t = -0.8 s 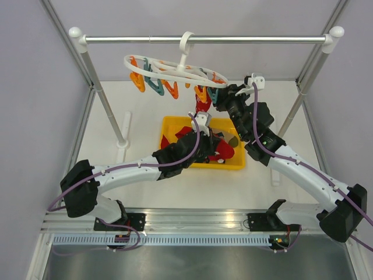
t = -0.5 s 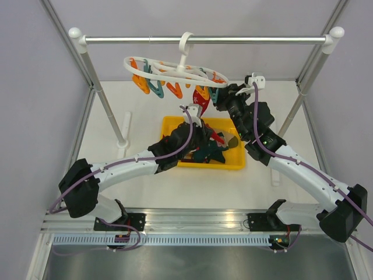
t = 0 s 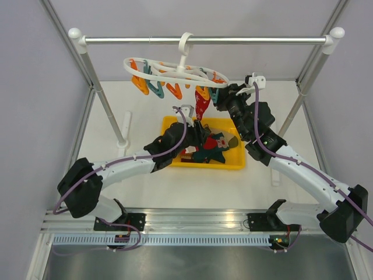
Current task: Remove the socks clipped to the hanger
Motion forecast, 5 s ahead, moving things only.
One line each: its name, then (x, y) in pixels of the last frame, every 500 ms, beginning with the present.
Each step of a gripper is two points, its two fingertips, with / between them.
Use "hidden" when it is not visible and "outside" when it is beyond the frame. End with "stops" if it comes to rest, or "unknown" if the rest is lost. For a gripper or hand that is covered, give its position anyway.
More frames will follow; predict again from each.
red sock with white snowflakes: (202, 106) (201, 107) (202, 107) (203, 109) (211, 112) (210, 121) (204, 126) (201, 129) (200, 131) (202, 130) (205, 127)
robot's left gripper: (200, 131)/(209, 132) (193, 126)/(205, 128) (195, 119)/(206, 120) (202, 114)/(202, 114) (214, 121)/(214, 121) (213, 132)/(213, 132) (205, 139)/(205, 139) (201, 142)/(201, 142) (200, 145)/(200, 145) (202, 143)/(202, 143) (204, 139)/(204, 139)
robot's right gripper: (213, 84)/(218, 84) (213, 84)/(218, 84) (213, 84)/(218, 84) (213, 85)/(218, 85) (220, 94)/(234, 92) (232, 101)/(245, 101) (227, 94)/(238, 95) (220, 85)/(229, 83) (213, 84)/(220, 80) (209, 91)/(215, 86) (209, 96)/(215, 90)

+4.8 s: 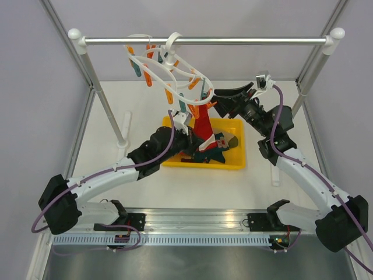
white round clip hanger: (170, 71) (171, 71) (171, 71) (172, 71) (174, 70) (177, 69) (180, 69) (181, 70) (182, 70) stops
red sock with white snowflakes: (204, 128) (207, 126) (210, 125) (211, 125) (213, 124) (212, 126) (212, 132) (213, 139) (214, 144) (212, 145) (210, 143)
robot's left gripper: (203, 140)/(203, 140) (206, 137)/(206, 137) (209, 136)/(209, 136) (210, 134)/(210, 134) (211, 133)/(211, 133) (211, 133)/(211, 133) (211, 133)/(211, 133) (212, 133)/(212, 133) (210, 151)/(210, 151) (209, 143)/(217, 144) (201, 139)/(212, 141)
robot's right gripper: (208, 95)/(215, 90) (209, 96)/(216, 90) (205, 93)/(213, 87) (201, 90)/(210, 86) (207, 85)/(218, 83) (211, 82)/(218, 81) (213, 81)/(216, 81) (215, 81)/(218, 81) (215, 82)/(218, 82) (213, 84)/(221, 83) (217, 91)/(231, 90)

